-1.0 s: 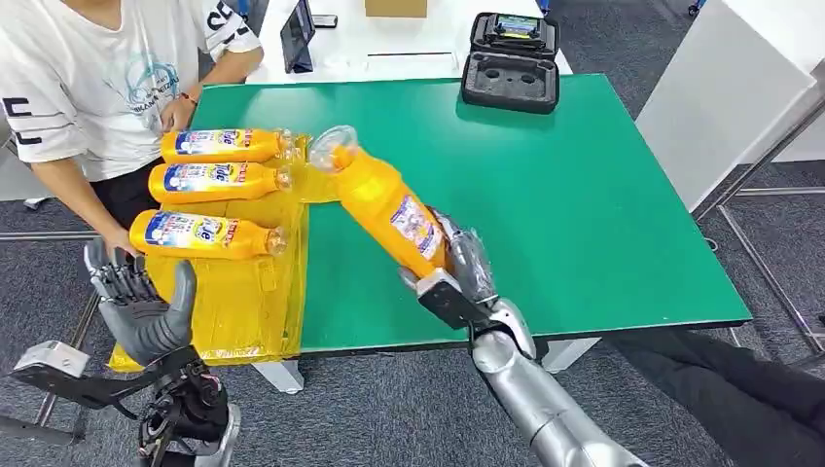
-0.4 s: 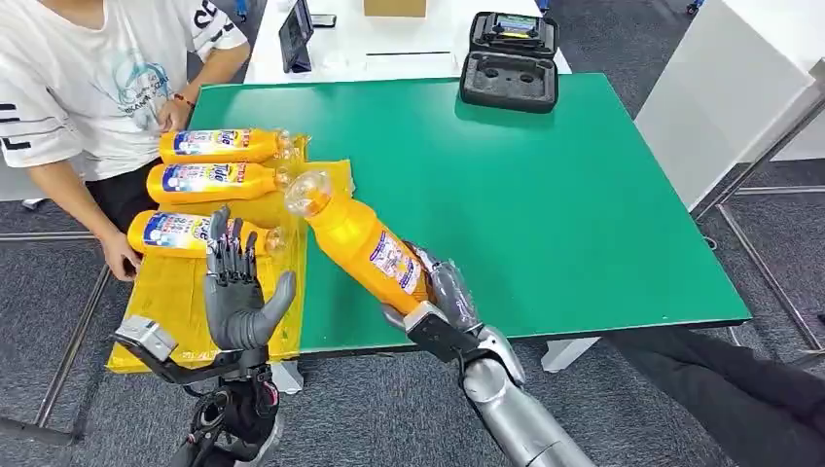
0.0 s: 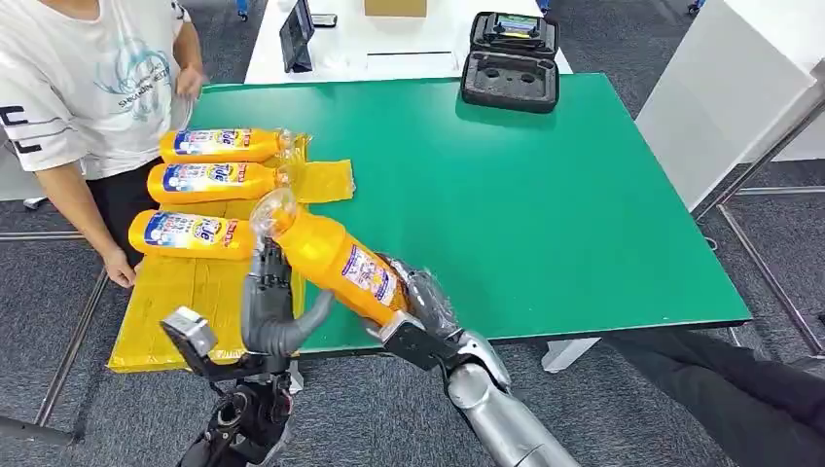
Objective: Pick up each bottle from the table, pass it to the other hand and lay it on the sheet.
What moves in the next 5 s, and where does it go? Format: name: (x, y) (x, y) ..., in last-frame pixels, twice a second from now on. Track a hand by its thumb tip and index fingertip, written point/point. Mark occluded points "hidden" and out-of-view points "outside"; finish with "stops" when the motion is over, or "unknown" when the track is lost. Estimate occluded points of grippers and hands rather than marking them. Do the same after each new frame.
orange detergent bottle: (336, 262) (324, 280) (314, 295) (319, 295) (321, 295) (310, 287) (279, 270) (234, 257) (190, 245) (147, 270) (141, 287)
left robot hand: (329, 293)/(284, 243) (352, 317)/(303, 262) (334, 301)/(309, 239) (336, 298)/(325, 254) (339, 297)/(335, 264) (327, 285)/(323, 253) (293, 264)/(280, 233) (257, 262)/(224, 226) (222, 261)/(168, 219) (173, 296)/(178, 245) (160, 319)/(202, 265)
right robot hand: (365, 323)/(380, 255) (360, 337)/(369, 270) (353, 348)/(357, 281) (353, 348)/(358, 282) (353, 347)/(360, 284) (362, 334)/(369, 256) (384, 304)/(396, 232) (416, 301)/(417, 227) (449, 298)/(437, 223) (457, 313)/(444, 233) (454, 324)/(440, 238)
human hand on the left: (135, 275)/(130, 286) (134, 279)/(130, 290) (138, 261)/(135, 271) (136, 263)/(135, 274) (134, 266)/(135, 276) (134, 266)/(135, 277) (134, 266)/(135, 277) (133, 265)/(133, 277) (132, 264)/(132, 276) (129, 260)/(129, 273) (129, 257)/(129, 272)
human hand on the right: (179, 92)/(190, 99) (268, 17)/(275, 8) (273, 30)/(290, 8) (274, 26)/(288, 10) stops

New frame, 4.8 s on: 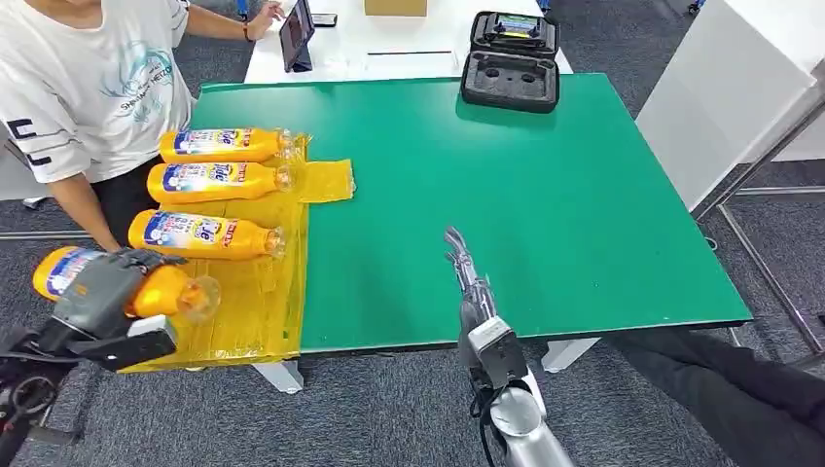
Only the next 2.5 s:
orange detergent bottle: (121, 285) (171, 289) (213, 282) (237, 279) (226, 283) (210, 286)
left robot hand: (144, 317)/(184, 261) (184, 323)/(229, 272) (224, 312)/(266, 263) (248, 307)/(287, 261) (240, 313)/(279, 269) (227, 317)/(266, 275)
right robot hand: (463, 323)/(449, 239) (442, 325)/(428, 237) (420, 319)/(405, 224) (409, 314)/(392, 216) (407, 319)/(385, 222) (401, 326)/(374, 231)

